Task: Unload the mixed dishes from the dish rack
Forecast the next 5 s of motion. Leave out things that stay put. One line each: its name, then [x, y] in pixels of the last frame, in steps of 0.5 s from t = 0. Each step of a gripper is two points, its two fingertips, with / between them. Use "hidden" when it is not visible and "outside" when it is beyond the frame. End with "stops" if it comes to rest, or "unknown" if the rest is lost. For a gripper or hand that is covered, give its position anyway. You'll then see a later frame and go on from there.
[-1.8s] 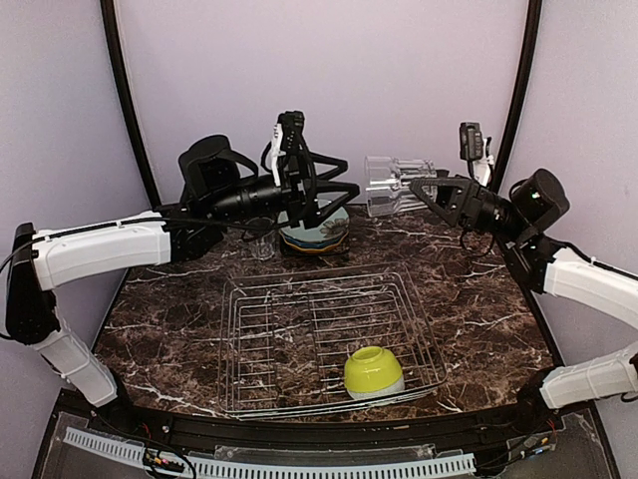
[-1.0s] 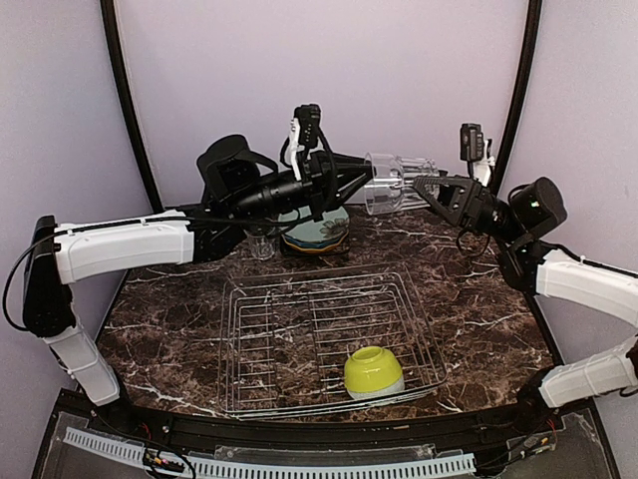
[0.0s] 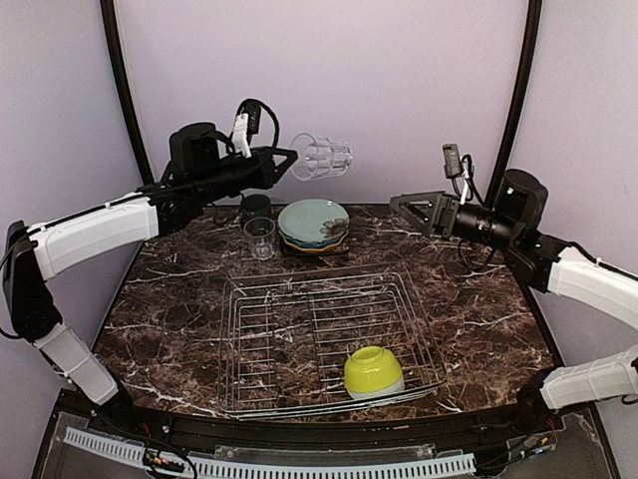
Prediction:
clear drinking glass: [321, 157] [245, 186] [221, 220] [227, 235] [229, 241] stops
robot's left gripper: [294, 156]/[295, 156] [207, 184]/[209, 183] [200, 224]/[201, 223] [210, 232]/[211, 231] [211, 237]/[216, 235] [202, 232]/[226, 221] [196, 205]/[233, 194] [198, 207]/[236, 198] [200, 208]/[237, 199] [200, 206]/[237, 197] [205, 209]/[242, 200]
robot's right gripper: [392, 202]/[403, 199] [389, 218]/[406, 212] [389, 220]/[407, 213] [389, 226]/[407, 218] [388, 227]/[406, 220] [388, 241]/[405, 231] [366, 285]/[383, 265] [375, 348]/[393, 323] [378, 382]/[391, 342] [378, 376]/[383, 328] [392, 387]/[386, 338]

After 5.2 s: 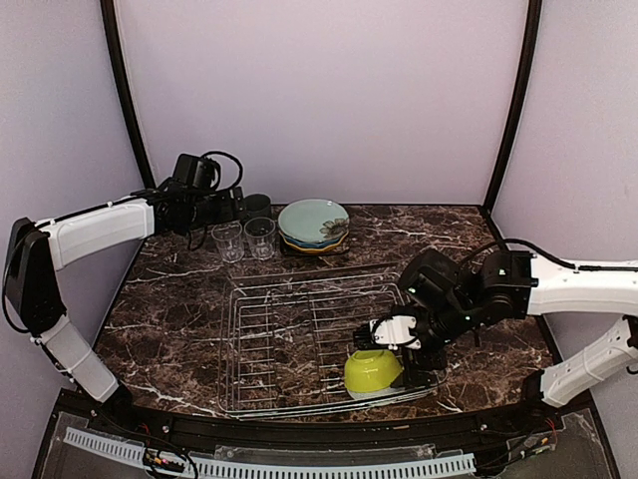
lime green bowl: [373, 370] [373, 370] [368, 369] [362, 368] [359, 366] [358, 361] [354, 344] [349, 320] [346, 255] [353, 206] [344, 202]
pale ceramic bowl: [375, 380] [375, 380] [372, 381] [368, 381] [365, 380] [363, 378] [361, 372] stops
robot's left gripper: [208, 212]/[244, 204] [213, 212]/[248, 202] [216, 212]/[251, 201] [216, 211]/[251, 200] [216, 211]/[251, 200] [216, 213]/[250, 201] [216, 215]/[250, 204] [211, 212]/[246, 201] [195, 197]/[229, 191] [237, 193]/[268, 207] [287, 184]/[311, 205]
robot's right gripper: [393, 386]/[387, 337] [394, 383]/[386, 335] [385, 386]/[373, 338] [374, 386]/[363, 346] [364, 385]/[354, 348] [361, 379]/[353, 350] [356, 364]/[350, 333] [350, 344]/[347, 312] [345, 277]/[355, 246] [353, 207]/[368, 191] [357, 194]/[364, 186]

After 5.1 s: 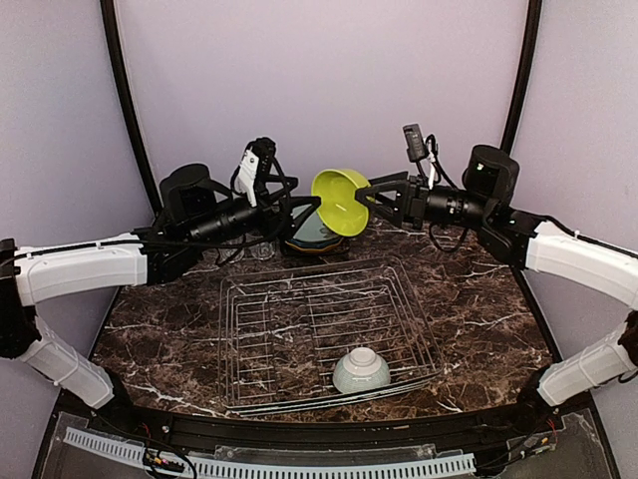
lime green bowl: [341, 202] [337, 208] [283, 184] [227, 173] [194, 196] [195, 219] [197, 229] [198, 235] stops
robot's left gripper: [297, 182]/[319, 201] [321, 190]/[324, 192] [287, 174]/[289, 174] [205, 173]/[207, 173] [175, 213]/[177, 212] [180, 235]/[181, 233] [183, 245]/[185, 243] [182, 249]/[190, 240] [175, 239]/[197, 218] [164, 209]/[194, 188] [161, 213]/[192, 192]
robot's right gripper: [357, 195]/[362, 187] [354, 200]/[357, 194] [361, 201]/[372, 189] [379, 205]/[400, 193] [381, 214]/[406, 204] [382, 226]/[410, 218] [381, 223]/[410, 217] [377, 232]/[403, 220] [379, 250]/[397, 225] [349, 291]/[369, 261] [344, 352]/[360, 324]

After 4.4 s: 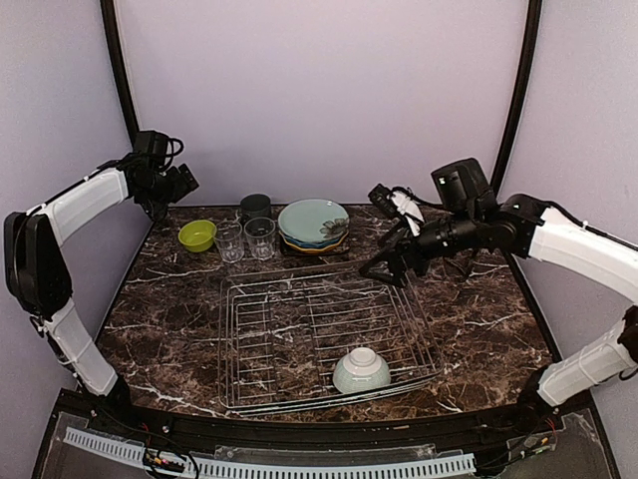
pale ceramic bowl: [361, 371] [361, 371] [361, 371] [361, 371] [362, 371] [364, 371] [365, 371] [365, 357] [364, 336] [364, 315] [362, 307]
robot's left gripper: [163, 209]/[192, 187] [160, 212]/[191, 191] [163, 213]/[194, 191] [164, 217]/[194, 194] [164, 217]/[194, 194] [164, 218]/[194, 195] [164, 219]/[193, 197] [168, 217]/[198, 197] [202, 200]/[237, 195] [253, 230]/[285, 264] [288, 252]/[306, 298]
robot's right gripper: [361, 273]/[379, 246] [344, 343]/[363, 312] [345, 361]/[362, 335] [351, 367]/[376, 343] [349, 363]/[371, 347] [352, 365]/[374, 348] [354, 360]/[369, 347] [357, 351]/[372, 339] [358, 326]/[372, 317] [364, 295]/[377, 290] [362, 287]/[374, 284]

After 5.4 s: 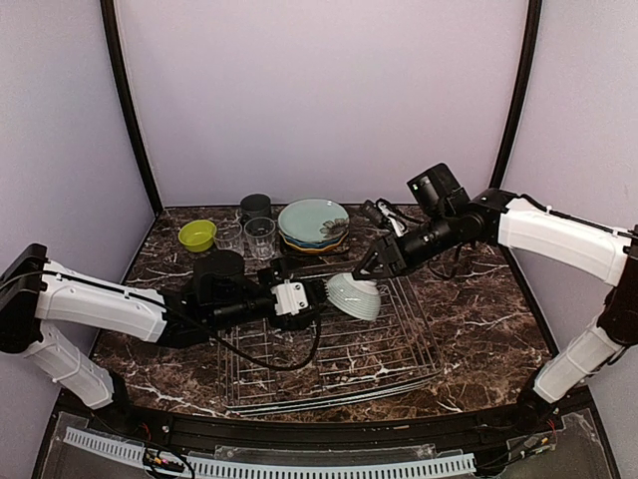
pale ceramic bowl: [353, 296] [341, 291] [339, 298] [293, 216] [216, 166] [196, 199] [196, 216] [196, 225] stops
robot's left gripper: [315, 264]/[326, 306] [328, 267]/[334, 286] [328, 271]/[329, 274] [276, 204]/[279, 206] [194, 166]/[197, 165] [179, 209]/[180, 208] [180, 228]/[182, 227] [181, 239]/[183, 236] [179, 239]/[186, 230] [171, 235]/[191, 211] [169, 198]/[191, 174]
robot's right gripper: [355, 275]/[366, 274] [345, 271]/[355, 272] [342, 265]/[352, 268] [364, 231]/[381, 233] [368, 240]/[388, 238] [369, 249]/[390, 246] [369, 251]/[390, 248] [369, 251]/[390, 248] [369, 251]/[390, 248] [369, 250]/[391, 247] [391, 232]/[417, 230]

